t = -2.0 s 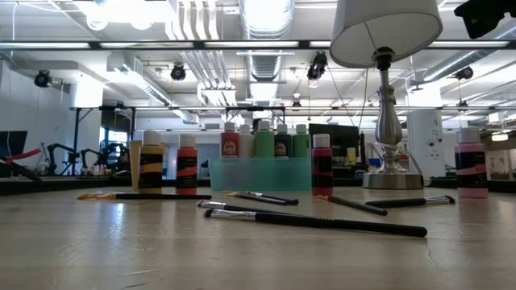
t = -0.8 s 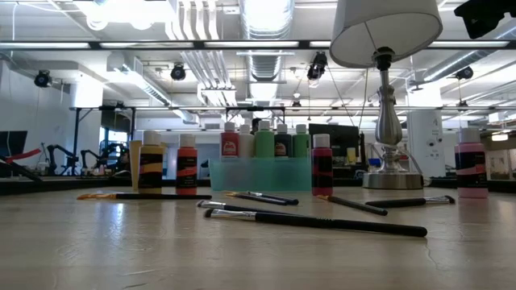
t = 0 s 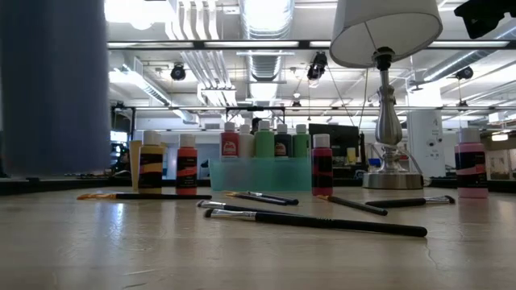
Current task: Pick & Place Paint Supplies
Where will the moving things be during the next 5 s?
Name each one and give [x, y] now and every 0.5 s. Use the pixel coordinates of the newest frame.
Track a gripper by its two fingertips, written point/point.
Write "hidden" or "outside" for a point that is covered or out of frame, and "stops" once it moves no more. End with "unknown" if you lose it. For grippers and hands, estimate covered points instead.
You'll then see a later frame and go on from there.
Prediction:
purple paint bottle: [54, 68] [165, 55] [231, 40] [252, 46] [261, 63] [259, 84] [256, 102] [250, 127] [247, 141] [242, 147] [246, 151]
robot's left gripper: outside outside outside outside [261, 29]/[269, 24] [257, 53]/[264, 48] [252, 72]/[259, 69] [248, 100]/[255, 98] [244, 114]/[251, 113] [239, 119]/[246, 118] [245, 122]/[252, 121]

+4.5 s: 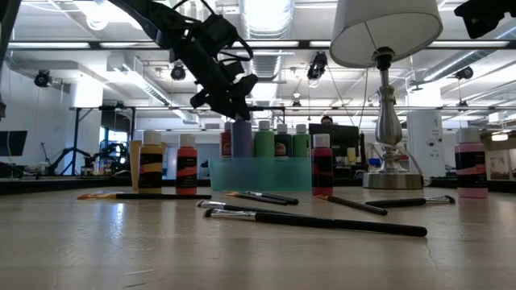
robot's left gripper: [239, 119]/[246, 118] [245, 122]/[252, 121] [248, 126]/[255, 126] [248, 123]/[256, 123] [254, 99]/[263, 97] [262, 68]/[270, 64] [250, 34]/[255, 28] outside outside outside outside

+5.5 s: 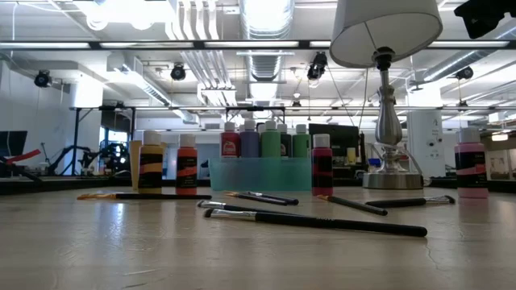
large yellow paint bottle: hidden hidden hidden hidden [2, 72] [118, 64] [260, 55] [269, 82] [279, 108] [279, 125] [277, 139]
robot's left gripper: outside outside outside outside outside outside [278, 7]/outside [283, 63]/[286, 56] [275, 75]/[279, 70] [270, 113]/[275, 110] [272, 116]/[276, 113]

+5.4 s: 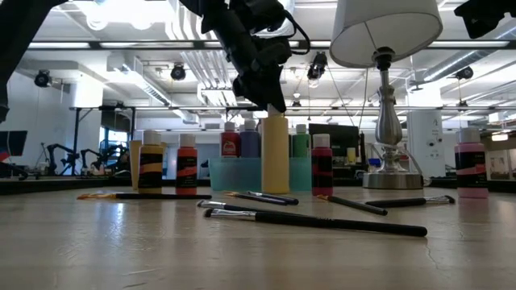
robot's left gripper: [273, 114]/[280, 109] [267, 65]/[273, 57] [255, 8]/outside outside outside [129, 56]/[119, 39] [121, 118]/[114, 113] [118, 128]/[111, 125] stops
robot's right gripper: [457, 13]/[457, 13] [457, 13]/[457, 13] [457, 13]/[457, 13] [457, 13]/[457, 13] [457, 13]/[457, 13] [457, 13]/[457, 13] [457, 13]/[457, 13] outside [416, 27]/[416, 27] [368, 40]/[363, 50] [324, 61]/[324, 73]

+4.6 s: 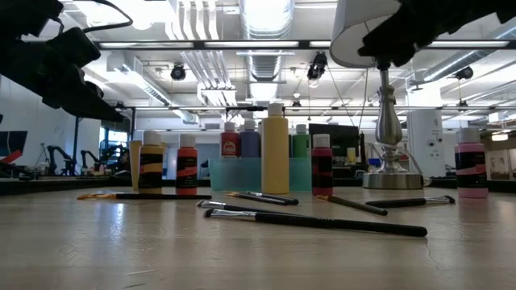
large yellow paint bottle: [275, 150] [275, 150] [275, 150] [275, 150] [275, 150] [275, 150] [275, 145] [277, 112] [293, 103] [298, 127] [297, 147]
robot's right gripper: [361, 44]/[356, 54] [319, 61]/[319, 74] [292, 83]/[299, 91] [275, 98]/[286, 106] [266, 111]/[279, 117] [264, 114]/[276, 118] [267, 115]/[273, 117] [271, 74]/[276, 78] [291, 63]/[296, 65] [292, 100]/[297, 101] [288, 123]/[293, 123]

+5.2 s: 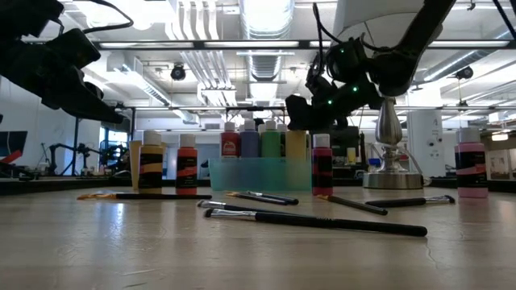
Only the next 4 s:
robot's right gripper: [287, 128]/[294, 129] [286, 127]/[292, 128] [284, 125]/[291, 126] [283, 123]/[291, 124] [282, 117]/[293, 119] [286, 95]/[298, 98] [302, 76]/[308, 79] [316, 57]/[318, 63] [330, 45]/[331, 57]

